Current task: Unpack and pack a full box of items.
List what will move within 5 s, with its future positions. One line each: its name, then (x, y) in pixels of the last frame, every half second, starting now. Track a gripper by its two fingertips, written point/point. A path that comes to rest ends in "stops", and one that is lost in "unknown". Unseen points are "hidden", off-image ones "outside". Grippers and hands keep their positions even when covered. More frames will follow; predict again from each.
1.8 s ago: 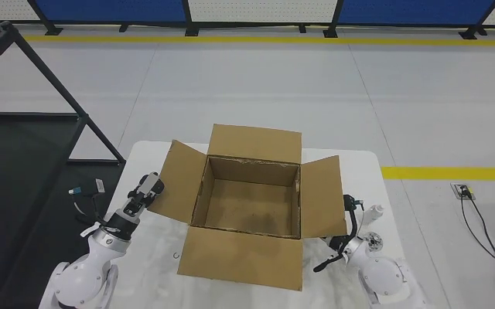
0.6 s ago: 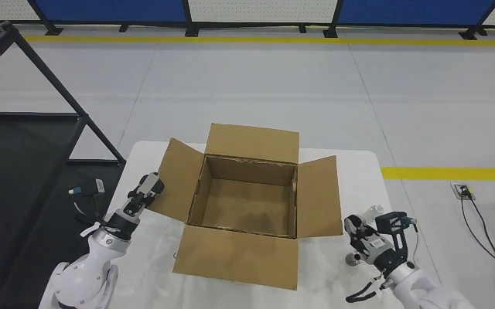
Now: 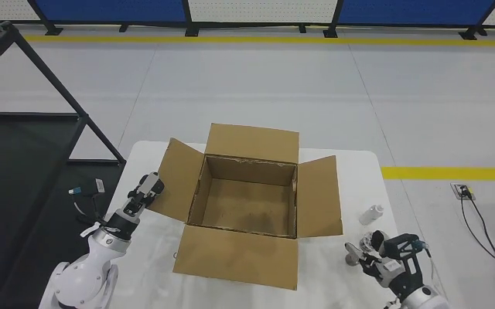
small metal cylinder: (353, 258) (353, 258) (353, 258) (353, 258) (353, 258) (352, 258) (351, 255) (350, 251) (352, 241) (350, 239) (335, 218)
robot's left gripper: (155, 178)/(155, 174) (155, 178)/(154, 174) (155, 178)/(155, 174) (155, 178)/(154, 174) (155, 178)/(155, 174) (155, 178)/(154, 174) (155, 178)/(154, 174) (155, 178)/(155, 174) (155, 178)/(155, 174) (155, 178)/(155, 174) (138, 178)/(131, 174)
robot's right gripper: (344, 246)/(377, 233) (339, 258)/(383, 236) (340, 281)/(378, 254) (339, 276)/(375, 253) (340, 266)/(364, 252) (342, 262)/(360, 251) (342, 259)/(358, 251) (345, 251)/(355, 246) (348, 240)/(359, 234) (343, 238)/(355, 231) (350, 204)/(364, 200)

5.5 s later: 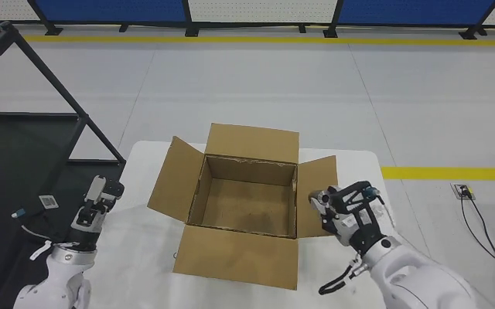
small metal cylinder: (320, 198) (268, 194) (230, 192) (232, 194) (234, 193) (234, 193) (235, 193) hidden hidden hidden hidden
robot's left gripper: (114, 181)/(99, 177) (101, 191)/(81, 190) stops
robot's right gripper: (313, 197)/(326, 190) (254, 192)/(265, 184) (224, 189)/(235, 181) (225, 191)/(235, 184) (228, 193)/(237, 186) (227, 191)/(236, 186) (224, 195)/(242, 184) (216, 198)/(250, 180) (213, 196)/(250, 177) (230, 194)/(274, 177) (306, 200)/(363, 202)

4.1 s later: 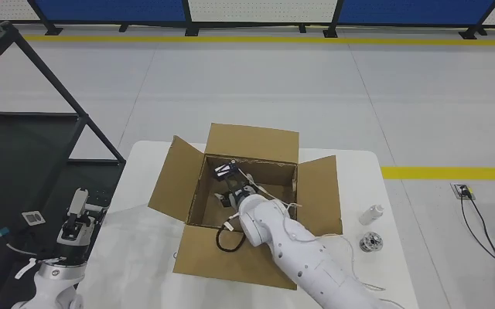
round metal flange: (371, 242) (371, 242) (371, 242) (371, 242) (371, 242) (371, 241) (375, 233) (381, 223) (358, 202) (291, 192) (261, 188)
robot's right gripper: (214, 196)/(252, 177) (241, 193)/(287, 178) (323, 205)/(381, 213) (356, 232)/(404, 255) (348, 232)/(390, 256) (357, 232)/(380, 246) (364, 227)/(381, 237) (367, 214)/(385, 224) (340, 194)/(361, 198) (278, 182)/(299, 178) (239, 189)/(255, 181)

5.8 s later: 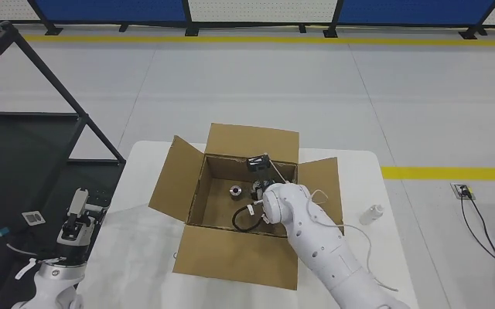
white plastic bottle: (371, 215) (371, 215) (371, 215) (371, 215) (371, 215) (371, 215) (371, 215) (371, 206) (371, 194) (362, 186) (316, 189)
robot's right gripper: (253, 190)/(269, 187) (252, 193)/(270, 188) (246, 196)/(281, 188) (250, 193)/(293, 183) (330, 198)/(384, 204) (359, 202)/(406, 215) (354, 205)/(398, 215) (364, 205)/(382, 209) (378, 195)/(387, 199) (363, 174)/(374, 176) (291, 173)/(303, 171)

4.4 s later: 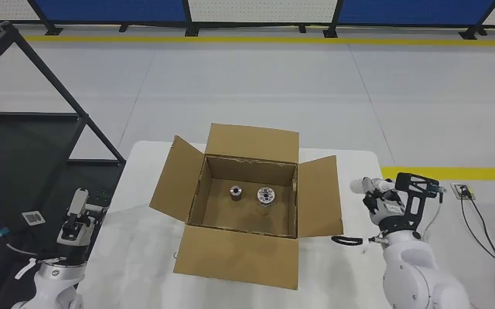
white plastic bottle: (371, 185) (325, 189) (279, 192) (234, 195) (241, 200) hidden hidden (247, 204) stops
robot's left gripper: (101, 191)/(81, 190) (101, 191)/(81, 190) (101, 191)/(81, 190) (101, 191)/(81, 190) (101, 191)/(81, 190) (101, 191)/(81, 190) (101, 191)/(81, 190) (101, 191)/(81, 190) (124, 191)/(118, 188) (164, 192)/(170, 192) (190, 194)/(202, 200)
robot's right gripper: (368, 178)/(379, 180) (307, 172)/(319, 171) (243, 184)/(253, 179) (230, 194)/(238, 188) (236, 198)/(244, 192) (233, 200)/(250, 190) (226, 205)/(263, 184) (233, 194)/(277, 181) (240, 188)/(282, 179) (307, 173)/(335, 179) (330, 178)/(349, 187)

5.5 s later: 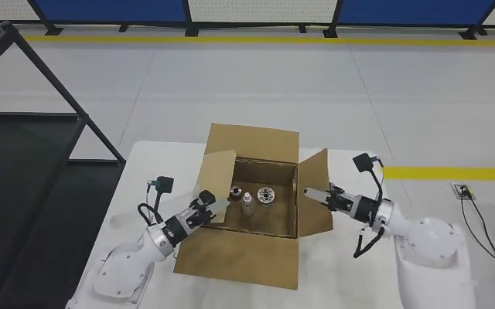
robot's left gripper: (211, 195)/(228, 199) (219, 197)/(238, 200) (220, 201)/(239, 203) (221, 201)/(241, 202) (221, 202)/(240, 201) (219, 195)/(235, 197) (194, 188)/(194, 197) (155, 207)/(138, 214) (159, 247)/(147, 251) (183, 261)/(181, 264) (189, 249)/(184, 254)
robot's right gripper: (305, 191)/(318, 188) (270, 199)/(283, 191) (258, 199)/(274, 193) (253, 204)/(273, 194) (251, 207)/(272, 196) (253, 204)/(272, 191) (258, 202)/(275, 188) (268, 167)/(285, 164) (287, 123)/(303, 135) (286, 129)/(301, 144) (287, 129)/(299, 142)

